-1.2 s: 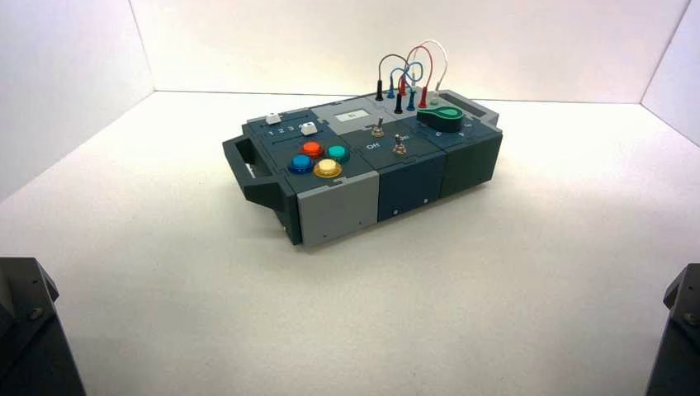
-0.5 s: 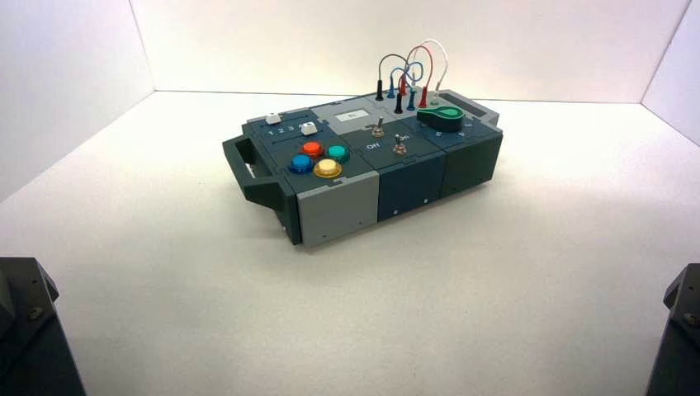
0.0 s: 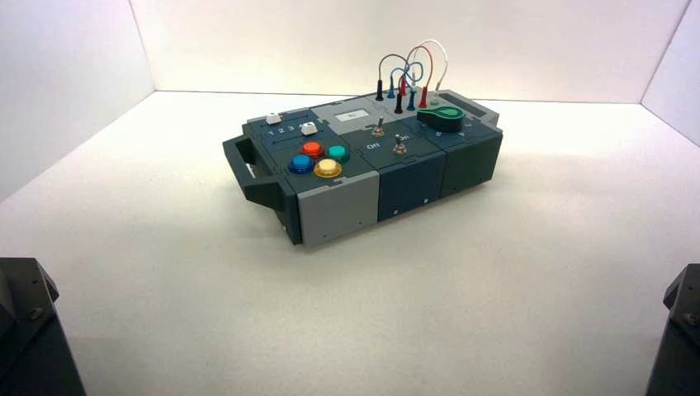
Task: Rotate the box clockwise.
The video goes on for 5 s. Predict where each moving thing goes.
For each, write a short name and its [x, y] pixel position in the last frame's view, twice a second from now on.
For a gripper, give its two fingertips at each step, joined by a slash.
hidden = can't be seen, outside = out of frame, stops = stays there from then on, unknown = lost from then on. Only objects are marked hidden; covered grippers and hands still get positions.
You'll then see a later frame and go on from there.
robot's left gripper: outside [264, 24]/[264, 24] [322, 91]/[322, 91] [337, 138]/[337, 138] [342, 163]/[343, 163] [338, 193]/[338, 193] [339, 198]/[339, 198] [343, 204]/[343, 204] [332, 205]/[332, 205] [323, 209]/[323, 209] [311, 198]/[311, 198]
robot's right gripper: outside outside [396, 8]/[396, 8] [379, 31]/[380, 31] [367, 60]/[368, 60] [361, 72]/[361, 72] [367, 93]/[368, 93] [372, 96]/[372, 96] [378, 98]/[379, 98] [382, 102]/[382, 102] [389, 99]/[389, 99]

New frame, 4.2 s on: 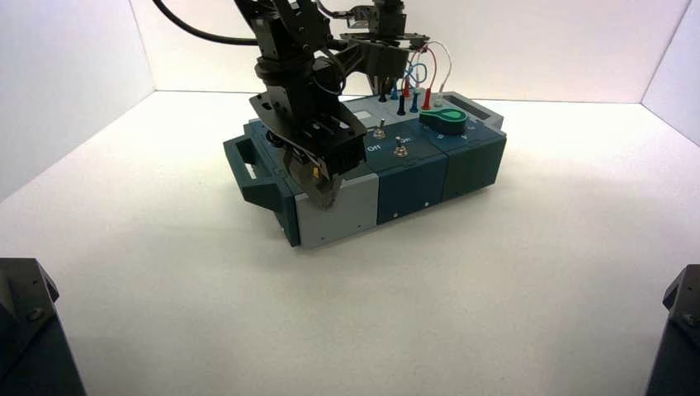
control box with buttons and wires: [371, 164] [376, 161] [381, 159] [387, 160] [392, 164] [395, 168] [397, 171] stops
robot's left gripper: [328, 210]/[328, 210] [319, 206]/[319, 206] [302, 193]/[302, 193] [296, 190]/[296, 190] [291, 187]/[291, 187] [288, 170]/[288, 170] [297, 173]/[297, 173] [292, 158]/[292, 158] [281, 111]/[281, 111] [267, 44]/[267, 44] [253, 58]/[253, 58]
robot's right gripper: [380, 100]/[380, 100] [384, 102]/[385, 102] [397, 99]/[397, 99] [420, 108]/[420, 108] [434, 115]/[434, 115] [447, 119]/[447, 119] [461, 120]/[461, 120] [474, 132]/[474, 132] [485, 133]/[486, 133] [471, 105]/[471, 105] [475, 73]/[475, 73]

